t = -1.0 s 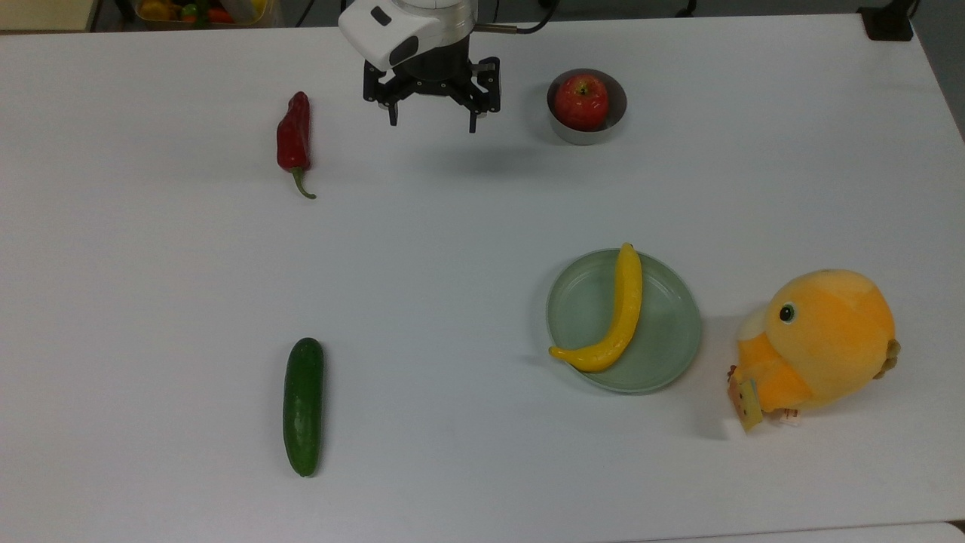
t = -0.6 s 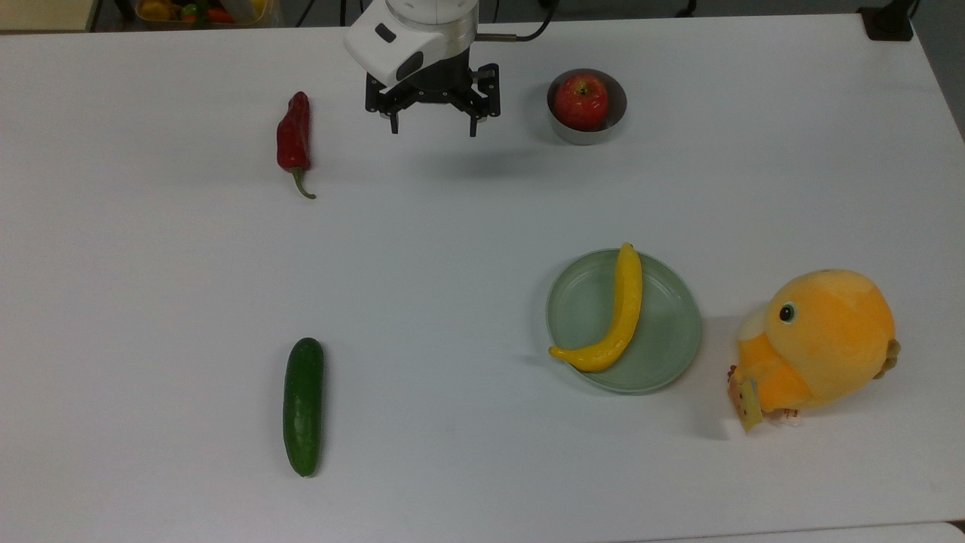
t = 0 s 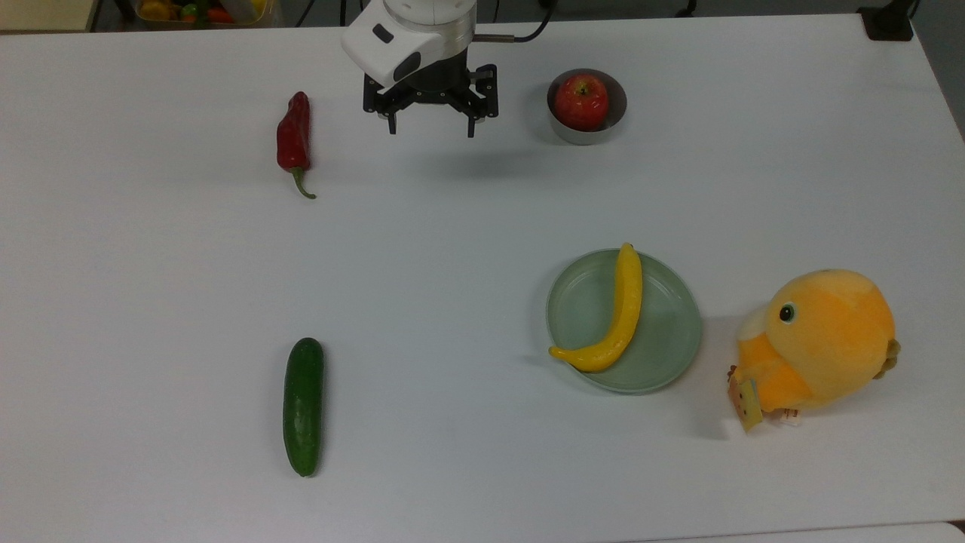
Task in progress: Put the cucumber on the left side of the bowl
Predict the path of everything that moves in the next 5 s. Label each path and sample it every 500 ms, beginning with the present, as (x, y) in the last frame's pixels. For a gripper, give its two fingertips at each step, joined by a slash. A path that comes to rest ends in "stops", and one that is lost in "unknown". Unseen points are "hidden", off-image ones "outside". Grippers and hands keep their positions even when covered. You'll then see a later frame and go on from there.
green cucumber: (303, 407) (303, 407) (303, 407) (303, 407) (303, 407) (303, 407) (299, 410) (327, 391) (419, 292) (528, 217) (621, 143)
gripper: (396, 128)/(467, 131) (365, 197)/(439, 203) (308, 288)/(382, 303) (281, 341)/(353, 360) (258, 365)/(329, 385) (263, 368)/(332, 386) (287, 379)/(321, 388) (311, 363)/(347, 371) (406, 258)/(443, 264) (506, 195)/(541, 196) (598, 121)/(630, 117)

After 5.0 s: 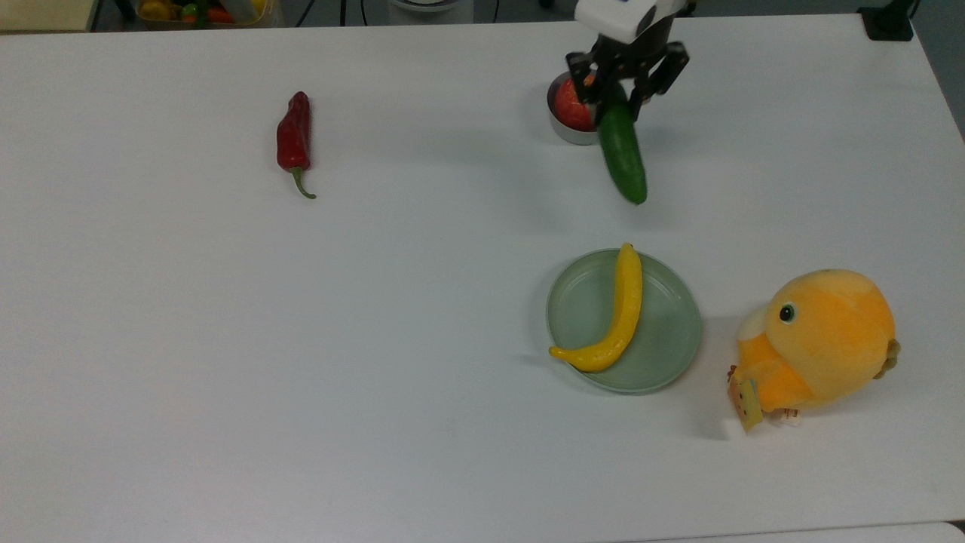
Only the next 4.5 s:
green cucumber: (621, 143) (659, 104) (654, 109) (649, 113) (659, 106) (642, 101) stops
gripper: (598, 121)/(630, 117) (649, 69)/(681, 69) (641, 78)/(671, 78) (635, 81)/(672, 82) (625, 79)/(686, 78) (595, 93)/(660, 93) (465, 121)/(536, 126) (384, 122)/(456, 137) (385, 133)/(455, 148) (382, 139)/(455, 144)

